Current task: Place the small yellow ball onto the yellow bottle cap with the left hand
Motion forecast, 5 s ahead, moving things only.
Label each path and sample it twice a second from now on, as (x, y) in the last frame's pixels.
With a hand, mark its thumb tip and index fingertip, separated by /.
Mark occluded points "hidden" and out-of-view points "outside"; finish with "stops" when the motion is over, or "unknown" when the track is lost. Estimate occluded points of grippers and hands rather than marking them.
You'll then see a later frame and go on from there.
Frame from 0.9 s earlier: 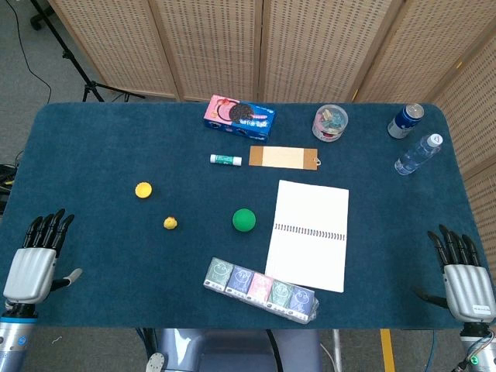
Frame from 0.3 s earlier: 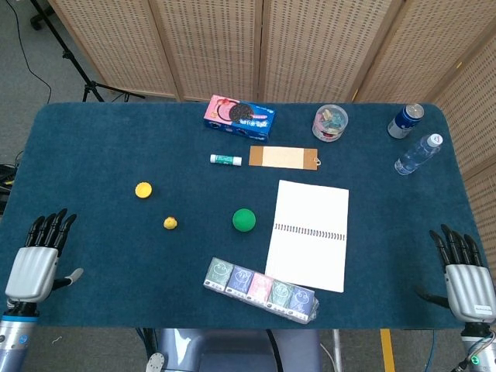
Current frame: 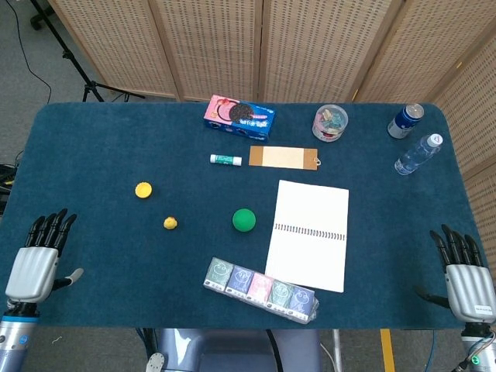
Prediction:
small yellow ball: (170, 223) (170, 223) (170, 223) (170, 223) (170, 223) (170, 223) (170, 223) (170, 223) (170, 223) (170, 224) (159, 215)
left robot hand: (82, 270)/(75, 215) (92, 263)/(89, 207) (108, 252)/(111, 197) (137, 242)/(146, 196) (157, 241)/(166, 207) (160, 236)/(167, 210) (163, 232)/(169, 210) (166, 231)/(172, 213) (168, 230)/(173, 215) (168, 230)/(172, 217) (156, 222)/(159, 208)

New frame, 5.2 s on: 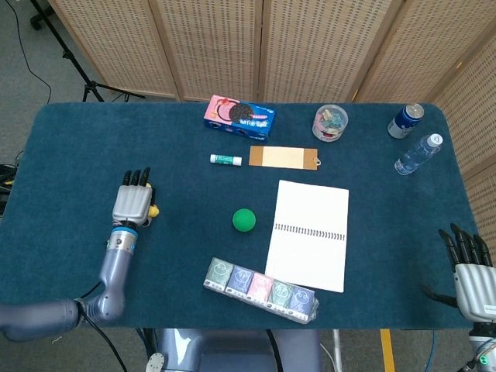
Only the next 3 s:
small yellow ball: (153, 211) (134, 197) (137, 189) (142, 188) stops
left robot hand: (150, 218)/(153, 204) (132, 204)/(133, 190) (135, 196)/(136, 182) (141, 195)/(143, 181) (142, 197)/(143, 183) (142, 197)/(144, 171) (122, 215)/(120, 174)

